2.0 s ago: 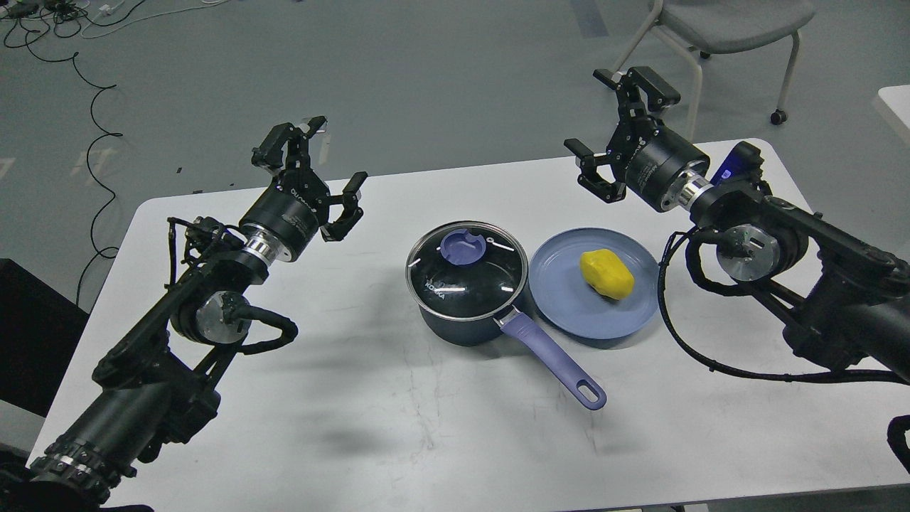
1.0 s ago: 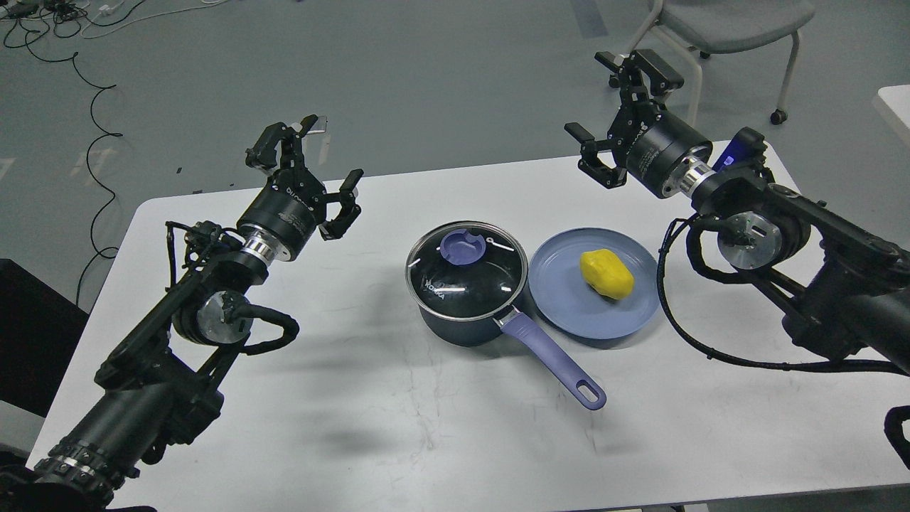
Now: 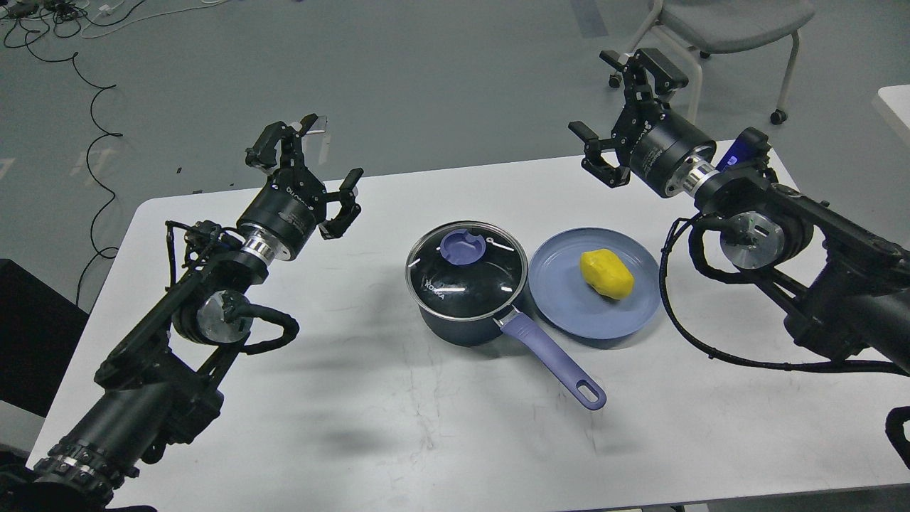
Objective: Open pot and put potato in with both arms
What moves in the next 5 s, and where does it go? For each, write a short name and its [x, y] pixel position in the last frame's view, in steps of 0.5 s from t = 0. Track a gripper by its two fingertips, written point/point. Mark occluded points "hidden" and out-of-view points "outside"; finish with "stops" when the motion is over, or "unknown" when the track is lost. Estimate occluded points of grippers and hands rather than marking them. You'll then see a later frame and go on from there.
robot's left gripper: [310, 114]/[355, 163] [306, 113]/[352, 161] [287, 42]/[309, 95] [466, 157]/[420, 130] [518, 235]/[479, 185] [509, 255]/[472, 209] [502, 268]/[465, 224] [505, 278]/[469, 234] [495, 272]/[460, 231] [488, 263]/[458, 229] [487, 260]/[459, 228]
robot's right gripper: [600, 54]/[569, 119] [600, 52]/[569, 118] [628, 45]/[593, 110] [648, 69]/[613, 131] [658, 69]/[623, 131] [662, 68]/[626, 130] [662, 70]/[627, 132] [664, 71]/[630, 132] [663, 73]/[629, 135] [660, 84]/[628, 144] [663, 87]/[632, 147]

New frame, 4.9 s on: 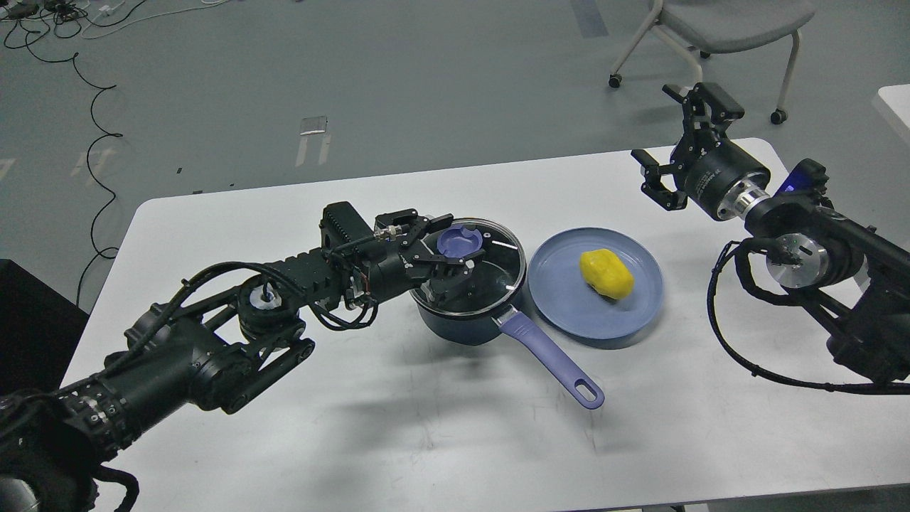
glass lid with blue knob: [465, 266] [465, 267] [466, 269] [435, 241] [366, 239] [310, 298] [306, 316] stops
robot's left gripper: [487, 260]/[459, 227] [487, 261]/[459, 229] [486, 266]/[468, 244] [480, 241]/[461, 220] [375, 221]/[354, 202] [321, 292]/[301, 277] [317, 306]/[295, 292] [319, 307]/[279, 285] [269, 144]/[234, 158] [223, 44]/[242, 104] [313, 41]/[339, 103]
robot's right gripper: [663, 87]/[632, 147] [664, 87]/[633, 147] [669, 90]/[638, 149] [664, 93]/[635, 152] [662, 90]/[633, 150] [661, 92]/[633, 151] [657, 97]/[630, 156] [656, 99]/[630, 158] [606, 164]/[636, 193] [608, 267]/[648, 254] [584, 275]/[611, 261]

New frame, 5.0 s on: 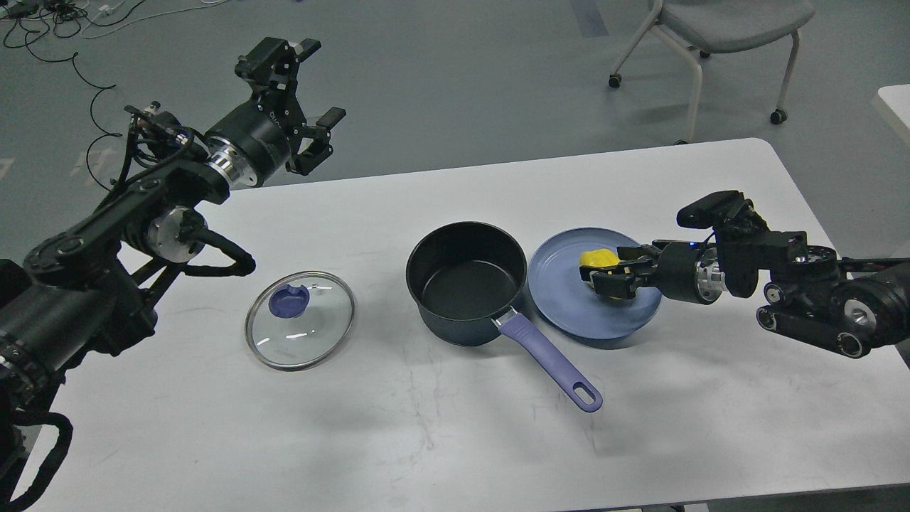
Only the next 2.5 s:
yellow potato: [606, 272] [603, 272] [519, 178] [474, 255] [486, 270] [475, 277]
robot's left gripper: [314, 41]/[340, 103] [327, 51]/[351, 112] [325, 49]/[349, 110] [320, 55]/[344, 116] [353, 59]/[378, 119] [318, 93]/[358, 145]
robot's right gripper: [583, 275]/[611, 261] [593, 274]/[604, 268] [502, 186]/[517, 178] [456, 263]/[493, 238] [458, 111]/[496, 124] [590, 6]/[562, 75]

